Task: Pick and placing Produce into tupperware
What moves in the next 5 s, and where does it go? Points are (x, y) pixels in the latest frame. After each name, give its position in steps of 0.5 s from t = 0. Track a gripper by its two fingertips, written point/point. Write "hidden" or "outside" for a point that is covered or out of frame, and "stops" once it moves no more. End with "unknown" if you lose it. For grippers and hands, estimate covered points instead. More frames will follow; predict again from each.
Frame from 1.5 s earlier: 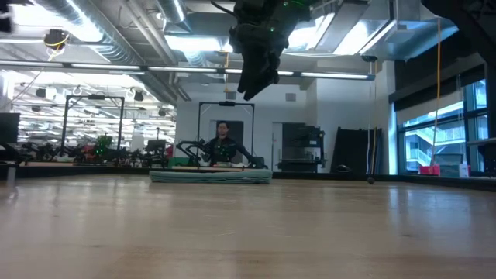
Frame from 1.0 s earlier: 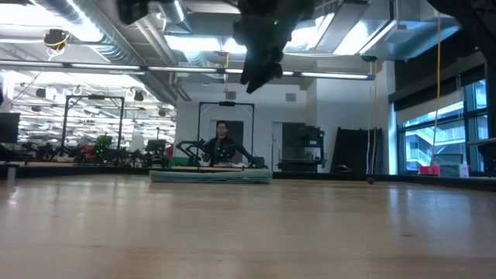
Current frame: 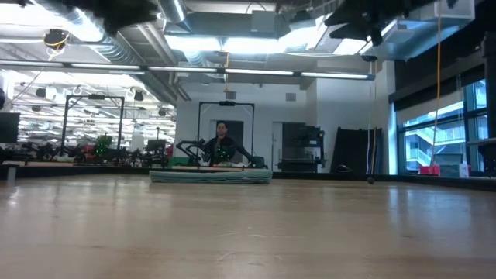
robot's left gripper: (157, 17)/(158, 9) (144, 53)/(146, 45) (142, 59)/(145, 52) (141, 60)/(144, 53) (141, 60)/(144, 54) (141, 62)/(144, 56) (141, 63)/(144, 58) (141, 63)/(144, 58) (141, 64)/(144, 59) stops
robot's right gripper: (324, 26)/(329, 37) (337, 59)/(343, 68) (348, 97)/(359, 105) (357, 123)/(369, 128) (350, 133)/(363, 138) (357, 140)/(373, 145) (351, 155)/(365, 158) (352, 161)/(363, 165) (361, 170)/(368, 173) (373, 180)/(383, 183) (374, 183)/(386, 187)

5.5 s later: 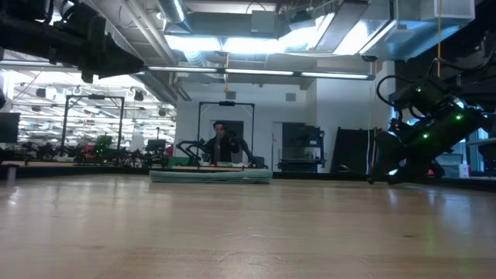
robot's right gripper: (367, 179)/(385, 186) (372, 183)/(388, 185) (356, 173)/(372, 178) (357, 168)/(378, 172) (358, 176)/(380, 179) (361, 187)/(383, 188) (350, 189)/(374, 191) (352, 192)/(376, 194) (352, 193)/(376, 194) (354, 193)/(375, 194) (360, 193)/(373, 194)

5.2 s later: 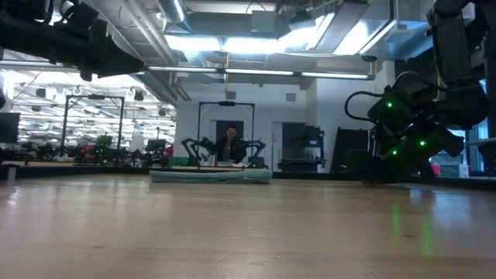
small dark round fruit: (370, 181) (370, 181) (344, 168) (298, 84) (250, 42) (233, 74) (223, 125) (213, 176) (202, 186) stops
robot's left gripper: (139, 70)/(143, 66) (139, 70)/(143, 66) (139, 70)/(143, 66) (140, 68)/(143, 63) (145, 50)/(145, 41) (145, 46)/(141, 35) (144, 49)/(141, 38) (144, 49)/(141, 39) (144, 46)/(141, 35) (150, 51)/(144, 30) (172, 59)/(164, 43)
robot's right gripper: (361, 193)/(372, 194) (365, 193)/(369, 193) (337, 171)/(340, 173) (293, 89)/(295, 91) (250, 24)/(250, 27) (198, 102)/(198, 105) (179, 174)/(180, 176) (177, 175)/(180, 178) (189, 38)/(190, 50) (273, 21)/(275, 31) (330, 36)/(330, 46)

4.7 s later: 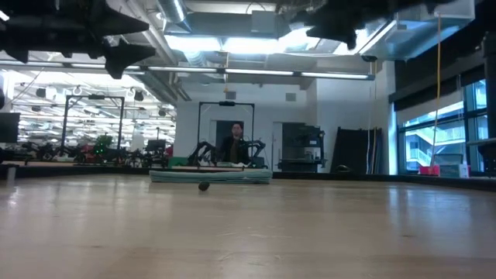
robot's left gripper: (156, 51)/(148, 29) (183, 68)/(177, 57) (210, 106)/(208, 92) (219, 124)/(215, 110) (215, 161)/(213, 155) (220, 187)/(219, 186) (204, 200)/(202, 201) (203, 199)/(201, 200) (205, 196)/(205, 197) (206, 193)/(206, 193) (215, 171)/(215, 170)
robot's right gripper: (301, 23)/(303, 33) (337, 35)/(336, 45) (339, 33)/(338, 44) (339, 42)/(338, 52) (340, 53)/(339, 62) stops

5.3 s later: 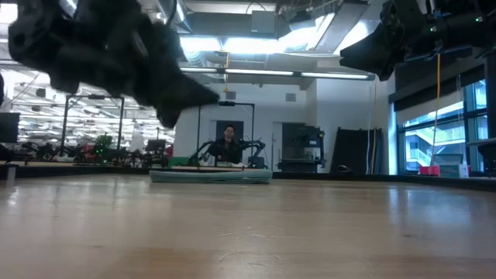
robot's left gripper: (221, 105)/(221, 105) (201, 74)/(201, 73) (201, 72)/(201, 70) (216, 67)/(210, 47) (287, 66)/(272, 42) (399, 57)/(403, 33) (460, 97)/(477, 74) outside outside outside (493, 200)/outside
robot's right gripper: (341, 56)/(340, 64) (341, 56)/(340, 64) (341, 56)/(340, 64) (341, 56)/(340, 64) (340, 54)/(339, 62) (341, 60)/(340, 67) (342, 66)/(341, 73) (343, 67)/(342, 74) (344, 70)/(343, 77) stops

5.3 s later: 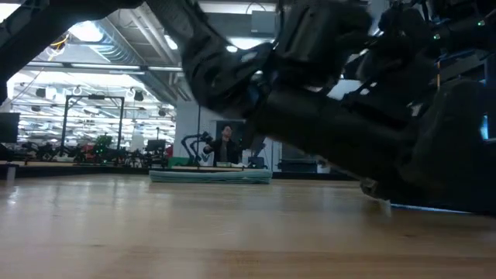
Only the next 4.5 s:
small dark round fruit: hidden hidden hidden hidden hidden (402, 191) (209, 93) hidden hidden hidden
robot's left gripper: outside outside outside outside outside (412, 191)/(415, 193) (215, 101)/(212, 98) (57, 38)/(52, 32) outside outside
robot's right gripper: (345, 71)/(343, 78) (345, 71)/(343, 78) (345, 71)/(343, 78) (345, 71)/(343, 78) (345, 71)/(343, 78) (345, 68)/(343, 75) (344, 63)/(342, 70) (343, 58)/(341, 65) stops

